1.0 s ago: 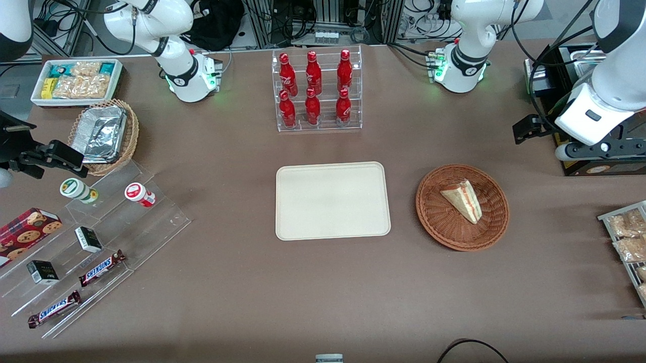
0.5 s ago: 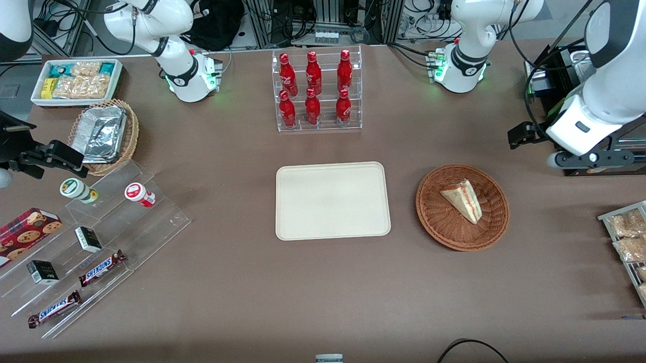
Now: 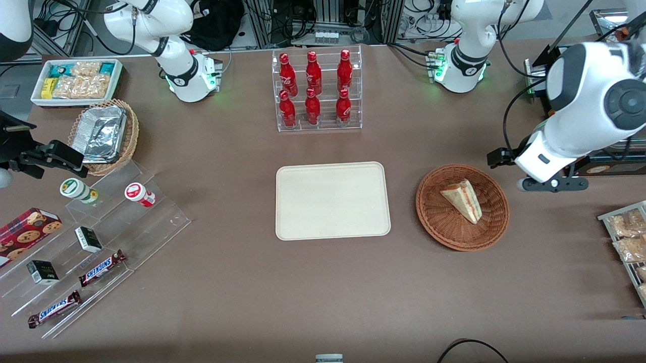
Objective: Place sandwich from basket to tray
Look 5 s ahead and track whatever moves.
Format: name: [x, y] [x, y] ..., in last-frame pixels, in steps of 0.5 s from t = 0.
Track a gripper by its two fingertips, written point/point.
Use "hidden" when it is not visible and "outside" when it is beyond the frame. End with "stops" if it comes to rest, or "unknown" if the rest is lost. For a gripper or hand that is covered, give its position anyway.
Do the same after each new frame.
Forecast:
triangular sandwich: [463, 201] [463, 201] [463, 201] [463, 201] [463, 200] [464, 200] [464, 199] [465, 196] [433, 199] [386, 203] [355, 206]
gripper: [493, 165]/[528, 165] [478, 179]/[509, 178] [470, 187]/[499, 183] [462, 193]/[480, 176] [459, 198]/[474, 178] [457, 202]/[470, 181] [460, 199]/[464, 191] [464, 188]/[467, 185] [434, 187]/[438, 185] [387, 189]/[392, 188] [350, 193]/[354, 192]

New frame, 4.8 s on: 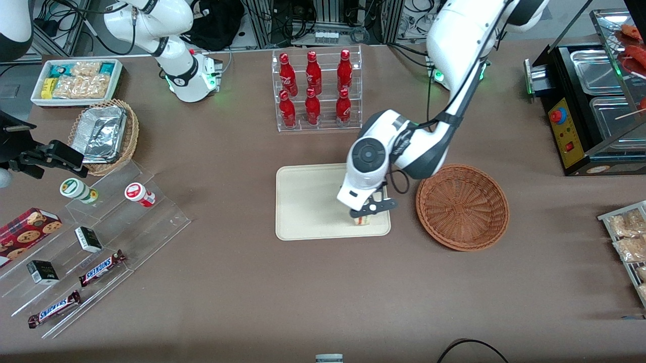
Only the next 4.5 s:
triangular sandwich: [361, 206] [343, 206] [333, 203] stops
gripper: [361, 193]/[365, 192] [338, 195]/[342, 193] [330, 191]/[334, 189] [328, 191]/[333, 189] [317, 195]/[338, 187] [320, 184]/[348, 174] [362, 191]/[390, 177] [406, 192]/[438, 180] [438, 178]/[472, 168] [478, 163]/[515, 158]

